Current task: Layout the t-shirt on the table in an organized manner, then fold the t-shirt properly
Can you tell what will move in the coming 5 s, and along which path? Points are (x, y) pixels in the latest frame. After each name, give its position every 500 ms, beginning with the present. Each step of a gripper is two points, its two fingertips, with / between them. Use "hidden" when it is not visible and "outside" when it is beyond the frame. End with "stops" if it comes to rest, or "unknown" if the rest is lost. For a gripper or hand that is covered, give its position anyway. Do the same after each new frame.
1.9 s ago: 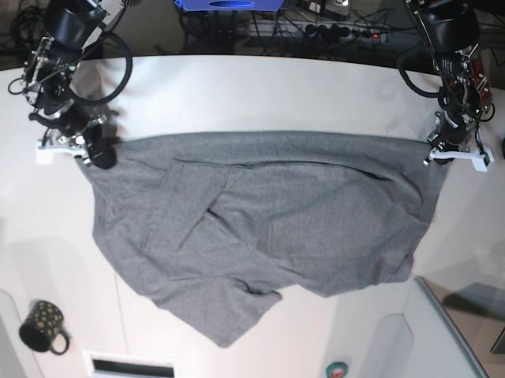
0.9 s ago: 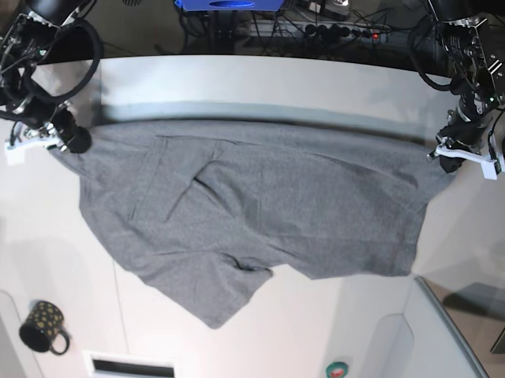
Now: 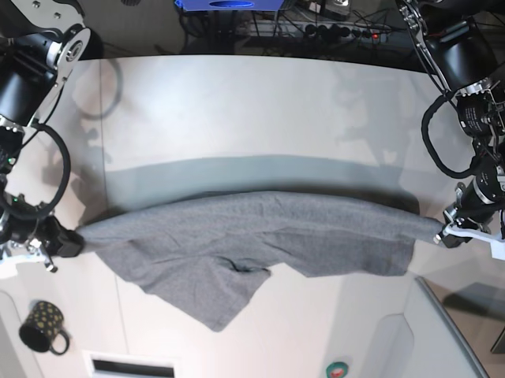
grey t-shirt: (246, 244) (246, 245) (244, 245) (240, 219) (237, 187) (236, 175) (235, 166) (236, 165) (237, 162) (238, 159) (238, 158)
robot's left gripper: (449, 242)/(448, 243) (459, 219)/(457, 220) (443, 248)/(442, 249) (431, 176)/(430, 177) (427, 129)/(426, 130) (425, 113)/(424, 114) (419, 106)/(417, 107) (421, 98)/(420, 99) (431, 95)/(430, 96) (431, 96)/(430, 97) (450, 85)/(427, 103)
robot's right gripper: (73, 255)/(72, 254) (60, 253)/(59, 251) (56, 275)/(55, 274) (63, 201)/(62, 200) (63, 141)/(62, 140) (61, 120)/(61, 119) (63, 115)/(62, 114) (67, 111)/(67, 110) (70, 104)/(70, 103) (74, 100)/(73, 99) (74, 114)/(59, 96)

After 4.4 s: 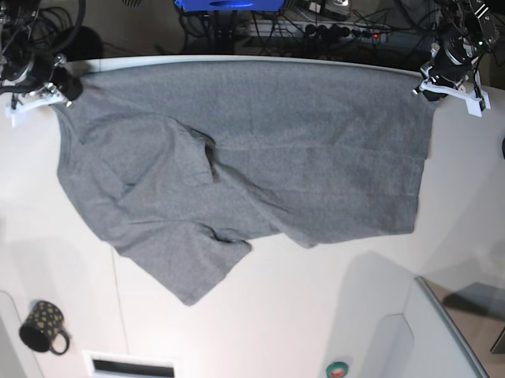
grey t-shirt: (238, 159) (238, 158) (238, 157) (238, 157) (237, 157) (232, 160) (228, 164) stops
robot's left gripper: (431, 96)/(430, 97) (443, 87)/(421, 103) (498, 86)/(480, 108) (463, 127)/(463, 127) (448, 119)/(448, 119) (441, 108)/(441, 109) (442, 108)/(442, 108) (438, 131)/(438, 131) (431, 126)/(431, 126) (419, 116)/(418, 116) (432, 134)/(432, 134)
robot's right gripper: (71, 101)/(70, 100) (82, 115)/(67, 96) (27, 113)/(15, 92) (56, 227)/(56, 227) (105, 232)/(104, 232) (82, 225)/(80, 224) (65, 222)/(63, 221) (66, 248)/(64, 247) (66, 174)/(64, 173) (67, 165)/(65, 165) (65, 180)/(64, 179)

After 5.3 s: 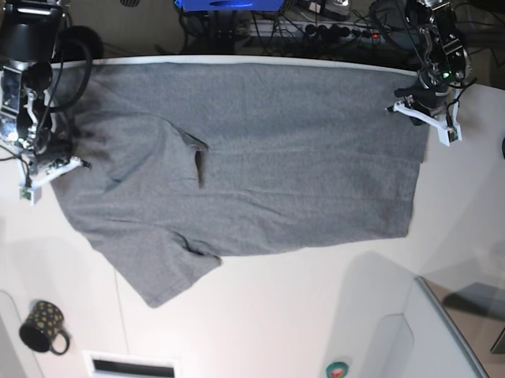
grey t-shirt: (228, 163) (233, 155) (234, 154) (234, 154) (234, 154) (234, 154) (234, 154) (234, 153) (234, 153) (233, 152) (231, 150)
robot's left gripper: (417, 120)/(417, 120) (428, 118)/(428, 118) (437, 141)/(437, 141) (453, 188)/(453, 188) (446, 209)/(426, 224) (424, 205)/(403, 216) (410, 212)/(409, 212) (402, 218)/(401, 218) (406, 206)/(405, 206) (409, 192)/(408, 192) (408, 173)/(407, 172)
robot's right gripper: (62, 175)/(62, 174) (69, 153)/(68, 153) (68, 157)/(67, 156) (59, 192)/(58, 192) (59, 192)/(59, 192) (68, 193)/(67, 193) (71, 185)/(70, 185) (92, 185)/(92, 185) (95, 180)/(95, 180) stops

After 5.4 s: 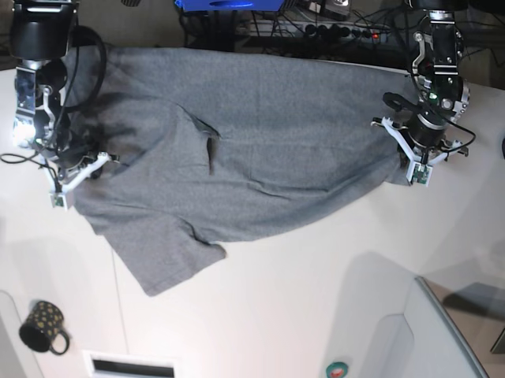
robot's left gripper: (408, 167)/(406, 167) (420, 168)/(394, 160) (423, 194)/(391, 189) (433, 174)/(405, 179) (416, 188)/(389, 192) (403, 186)/(402, 186) (418, 217)/(417, 217) (380, 199)/(378, 198) (376, 161)/(375, 160) (379, 168)/(363, 152) (439, 195)/(403, 195)

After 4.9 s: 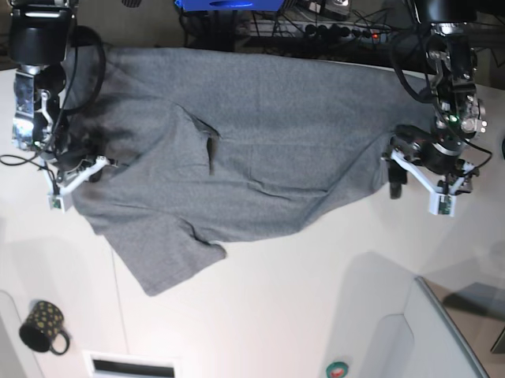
robot's left gripper: (429, 199)/(391, 193) (418, 183)/(386, 184) (411, 181)/(384, 182) (410, 172)/(383, 173) (398, 178)/(395, 178) (405, 208)/(402, 208) (399, 222)/(398, 222) (400, 214)/(399, 214) (406, 214)/(405, 214) stops
robot's right gripper: (95, 180)/(94, 180) (95, 183)/(95, 183) (95, 183)/(95, 183) (96, 184)/(96, 184) (96, 184)/(96, 184) (94, 196)/(93, 196) (75, 235)/(62, 231) (80, 225)/(62, 218) (85, 241)/(67, 235) (89, 229)/(71, 223) (101, 231)/(83, 225)

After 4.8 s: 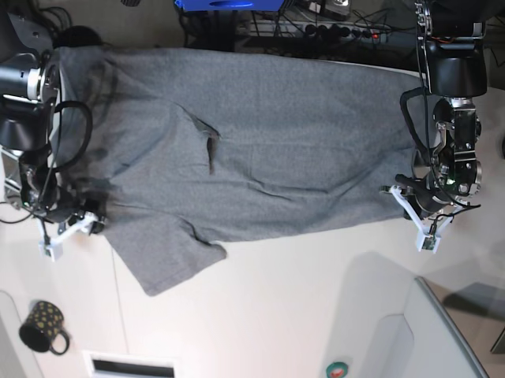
grey t-shirt: (233, 150) (233, 150) (234, 150) (235, 152) (238, 156) (239, 158) (238, 156) (236, 154) (236, 151) (235, 141) (234, 133)
robot's left gripper: (409, 215)/(408, 215) (409, 215)/(408, 215) (412, 215)/(411, 214) (412, 215)/(411, 214) (416, 238)/(415, 238) (415, 259)/(415, 259) (416, 266)/(415, 266) (403, 214)/(402, 214) (421, 192)/(420, 192) (429, 192)/(428, 191) (424, 177)/(423, 177)
robot's right gripper: (98, 231)/(80, 225) (112, 233)/(94, 230) (108, 232)/(96, 230) (103, 242)/(102, 242) (102, 251)/(102, 251) (103, 248)/(102, 248) (102, 248)/(101, 248) (104, 251)/(103, 251) (102, 227)/(101, 227) (84, 212)/(83, 212) (97, 189)/(97, 189)

